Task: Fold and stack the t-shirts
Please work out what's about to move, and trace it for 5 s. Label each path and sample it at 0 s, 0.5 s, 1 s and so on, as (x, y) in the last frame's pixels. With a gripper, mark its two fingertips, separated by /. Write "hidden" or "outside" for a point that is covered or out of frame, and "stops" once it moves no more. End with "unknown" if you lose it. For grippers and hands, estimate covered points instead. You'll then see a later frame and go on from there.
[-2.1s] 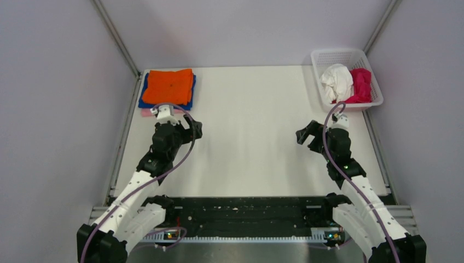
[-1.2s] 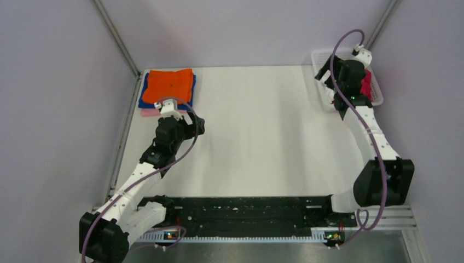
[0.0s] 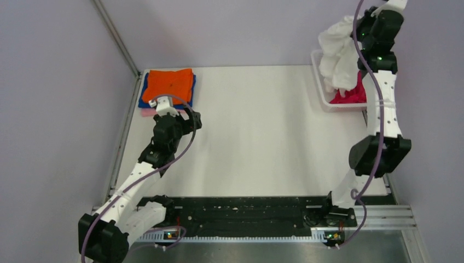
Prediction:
white printed t-shirt: (340, 54) (290, 51) (243, 115) (256, 134) (256, 134) (255, 131) (251, 120) (252, 106) (264, 126) (262, 134) (262, 134)
robot's left gripper: (179, 120)/(199, 113) (177, 124)/(195, 116) (172, 127)/(190, 118) (187, 130)/(205, 122) (206, 114)/(221, 109) (223, 113)/(223, 113) (199, 72)/(199, 72) (153, 69)/(153, 69) (180, 81)/(180, 81) (184, 107)/(201, 100) (240, 131)/(257, 131)
robot's right gripper: (355, 22)/(356, 22) (286, 2)/(287, 2) (271, 97)/(273, 97) (296, 126)/(316, 132) (298, 142)/(317, 149) (294, 141)/(298, 142) (314, 99)/(314, 99) (350, 94)/(350, 94) (319, 93)/(319, 93) (293, 102)/(312, 103) (294, 126)/(312, 133)

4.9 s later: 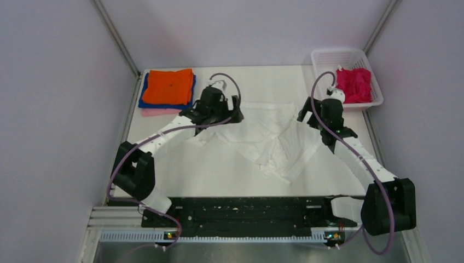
white printed t-shirt: (262, 134) (262, 134) (238, 134) (240, 134) (241, 134) (241, 134) (241, 134) (241, 134) (241, 134) (245, 133) (254, 131)
robot's left gripper: (223, 118)/(242, 116) (235, 134)/(252, 131) (210, 115)/(225, 108) (204, 142)/(222, 137) (207, 166)/(223, 162) (216, 165)/(223, 162) (219, 161)/(219, 161) (217, 152)/(217, 152) (217, 151)/(217, 151) (212, 146)/(212, 146) (179, 87)/(179, 87)
robot's right gripper: (300, 113)/(320, 119) (279, 137)/(296, 143) (253, 153)/(270, 154) (284, 136)/(302, 143) (295, 144)/(314, 154) (296, 146)/(315, 156) (300, 149)/(317, 159) (304, 159)/(312, 164) (302, 157)/(307, 160) (304, 152)/(304, 152) (331, 99)/(331, 99)

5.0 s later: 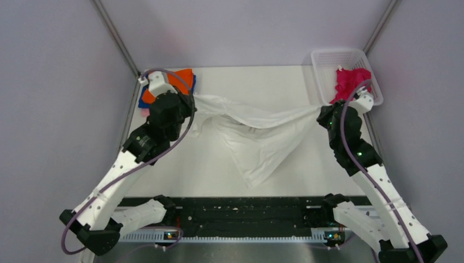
white printed t-shirt: (254, 131) (235, 114) (244, 136) (243, 153) stops
robot's left gripper: (189, 96)/(189, 96) (102, 57)/(102, 57) (75, 46)/(75, 46) (187, 42)/(187, 42) (191, 84)/(209, 84) (198, 95)/(214, 90) (204, 108)/(211, 105) (213, 105)/(213, 105) (218, 92)/(218, 92) (226, 82)/(239, 73) (205, 107)/(222, 101)
robot's right gripper: (325, 107)/(325, 107) (378, 79)/(379, 79) (405, 84)/(406, 84) (331, 85)/(331, 85) (302, 99)/(321, 108) (286, 121)/(303, 128) (284, 127)/(302, 133) (285, 128)/(302, 134) (285, 128)/(303, 134) (287, 128)/(305, 134) (289, 126)/(307, 132)

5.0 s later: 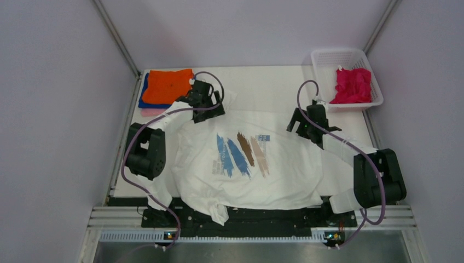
white printed t-shirt: (243, 155) (244, 149) (245, 136) (246, 131) stops
robot's left gripper: (205, 119)/(222, 113) (207, 114)/(224, 108) (208, 96)/(223, 88) (205, 97)/(222, 89) (203, 146)/(221, 139) (210, 125)/(227, 119) (193, 142)/(213, 134) (195, 178)/(204, 172) (200, 177)/(206, 174) (198, 179)/(198, 179) (188, 193)/(191, 191)
robot's right gripper: (288, 127)/(307, 133) (285, 119)/(303, 126) (285, 98)/(302, 104) (286, 95)/(305, 99) (274, 136)/(293, 139) (278, 128)/(296, 132) (279, 129)/(298, 134) (287, 117)/(306, 124) (296, 116)/(315, 125) (296, 118)/(315, 127) (297, 124)/(316, 132)

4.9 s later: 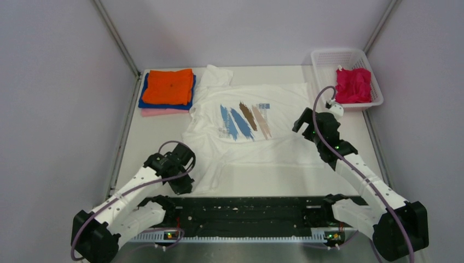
robot's left gripper: (189, 191)/(190, 191) (184, 184)/(203, 172) (188, 200)/(204, 191) (195, 199)/(204, 195) (201, 190)/(201, 190) (206, 178)/(206, 178) (204, 180)/(204, 180) (200, 190)/(200, 190) (200, 198)/(200, 198) (214, 172)/(214, 172) (208, 121)/(208, 121)
robot's right gripper: (297, 122)/(316, 131) (298, 127)/(317, 136) (307, 148)/(325, 160) (309, 149)/(327, 163) (311, 155)/(327, 169) (314, 164)/(322, 173) (318, 162)/(322, 168) (320, 163)/(320, 163) (317, 165)/(317, 165) (315, 163)/(315, 163) (314, 141)/(315, 141)

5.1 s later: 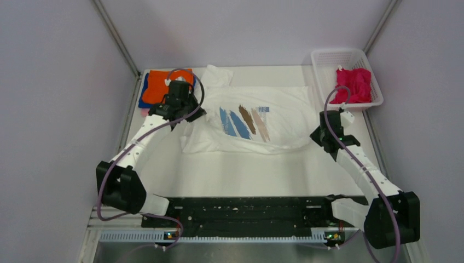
white printed t-shirt: (249, 118) (250, 114) (251, 113) (251, 113) (250, 123) (247, 146) (246, 156) stops
robot's left gripper: (205, 113)/(205, 113) (205, 98)/(205, 98) (195, 93)/(212, 88) (201, 123)/(217, 116) (199, 141)/(215, 132) (196, 172)/(213, 162) (192, 175)/(209, 165) (191, 135)/(209, 126) (200, 85)/(217, 82) (206, 95)/(219, 94) (212, 96)/(215, 96)
robot's right gripper: (316, 135)/(316, 135) (313, 123)/(313, 123) (309, 109)/(323, 119) (278, 122)/(296, 128) (281, 133)/(299, 139) (286, 155)/(304, 163) (287, 162)/(304, 172) (297, 129)/(315, 139) stops

